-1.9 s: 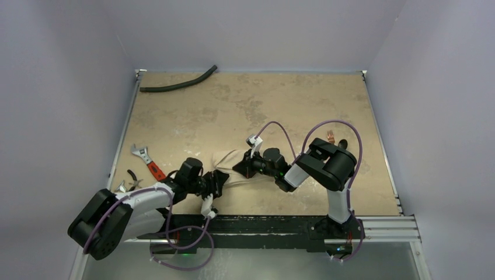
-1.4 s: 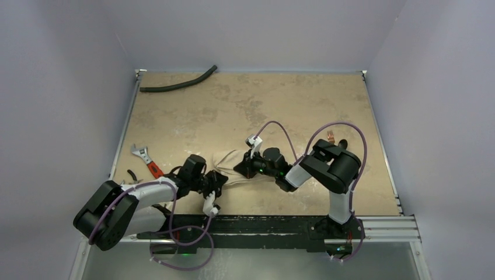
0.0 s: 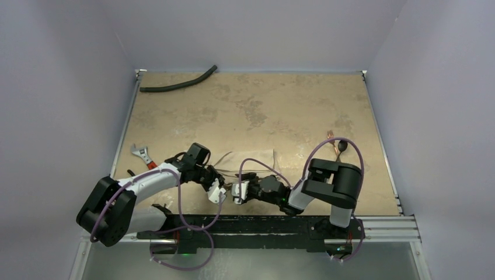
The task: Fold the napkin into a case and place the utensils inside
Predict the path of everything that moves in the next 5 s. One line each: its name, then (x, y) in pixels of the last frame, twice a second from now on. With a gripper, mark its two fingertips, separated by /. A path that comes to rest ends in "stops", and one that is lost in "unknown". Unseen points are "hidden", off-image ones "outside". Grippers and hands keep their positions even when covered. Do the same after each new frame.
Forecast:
robot's left gripper: (225, 180)/(224, 181) (224, 180)/(224, 180) (224, 175)/(218, 185) (223, 176)/(212, 194) (227, 164)/(219, 181) (229, 164)/(221, 180) (227, 165)/(222, 183) (225, 167)/(222, 179) (222, 169)/(219, 181) (222, 168)/(219, 181) (222, 168)/(222, 169)
robot's right gripper: (232, 188)/(234, 175) (234, 181)/(234, 180) (228, 180)/(228, 180) (231, 175)/(231, 175) (231, 177)/(231, 177) (230, 177)/(230, 177) (230, 179)/(231, 177) (229, 183)/(231, 176) (227, 180)/(229, 172) (224, 168)/(224, 168) (227, 170)/(227, 169)

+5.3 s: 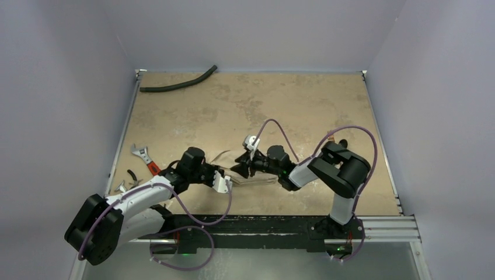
robot's left gripper: (222, 170)/(222, 172) (221, 173)/(221, 174) (221, 172)/(221, 174) (221, 172)/(221, 173) (217, 164)/(215, 183) (210, 139)/(218, 159) (215, 153)/(219, 167) (216, 154)/(218, 161) (216, 161)/(216, 162) stops
robot's right gripper: (230, 167)/(234, 160) (226, 178)/(229, 165) (222, 180)/(226, 167) (222, 172)/(222, 172) (222, 173)/(222, 173) (221, 176)/(221, 176) (221, 180)/(221, 180) (220, 180)/(220, 180) (221, 177)/(221, 177) (222, 174)/(222, 174) (222, 170)/(222, 170)

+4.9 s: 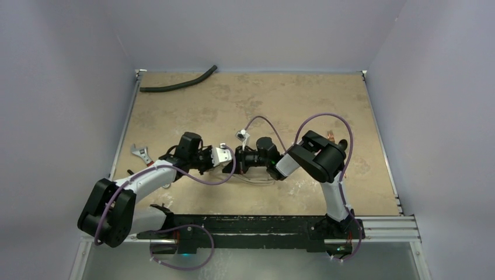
beige cloth napkin: (243, 165) (244, 163) (244, 162) (243, 160) (244, 156) (242, 154) (242, 154) (241, 155) stops
robot's left gripper: (217, 163)/(217, 164) (217, 162)/(217, 163) (216, 159)/(217, 160) (217, 161)/(217, 161) (215, 164)/(215, 165) (214, 164)/(215, 167) (214, 164)/(215, 170) (215, 163)/(215, 163) (215, 158)/(216, 165) (211, 164)/(212, 173) (212, 161)/(213, 169)

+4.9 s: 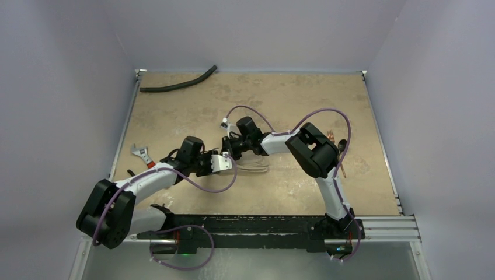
robot's left gripper: (212, 161)/(213, 168) (212, 166)/(213, 168) (212, 167)/(213, 169) (212, 167)/(212, 169) (210, 164)/(212, 170) (212, 160)/(215, 170) (215, 162)/(216, 168) (215, 162)/(215, 163) (212, 160)/(213, 161) (211, 156)/(212, 156) (209, 166)/(209, 173)

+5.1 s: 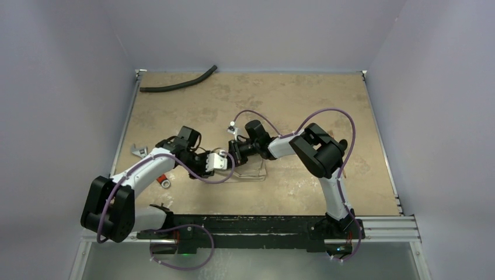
robot's left gripper: (209, 169)/(209, 177) (210, 179)/(207, 188) (209, 174)/(209, 175) (215, 166)/(215, 167) (215, 161)/(215, 162) (212, 160)/(212, 161) (212, 160)/(212, 161) (212, 159)/(212, 160) (213, 155)/(213, 156) stops
robot's right gripper: (222, 169)/(223, 169) (223, 170)/(223, 170) (222, 170)/(223, 170) (222, 170)/(223, 170) (221, 169)/(224, 169) (220, 168)/(224, 168) (216, 162)/(220, 162) stops

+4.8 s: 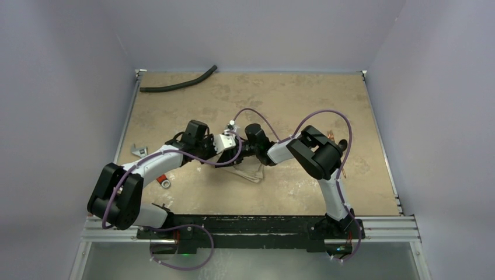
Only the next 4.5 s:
robot's left gripper: (213, 153)/(213, 154) (212, 152)/(213, 153) (211, 153)/(211, 154) (202, 134)/(209, 143) (207, 141)/(212, 149) (210, 143)/(214, 150) (210, 147)/(210, 148) stops
robot's right gripper: (215, 166)/(218, 165) (214, 162)/(216, 161) (214, 161)/(214, 161) (215, 163)/(215, 163) (216, 163)/(216, 163) (216, 163)/(216, 163) (217, 164)/(217, 164) (215, 154)/(215, 154) (218, 159)/(218, 159) (219, 159)/(219, 159)

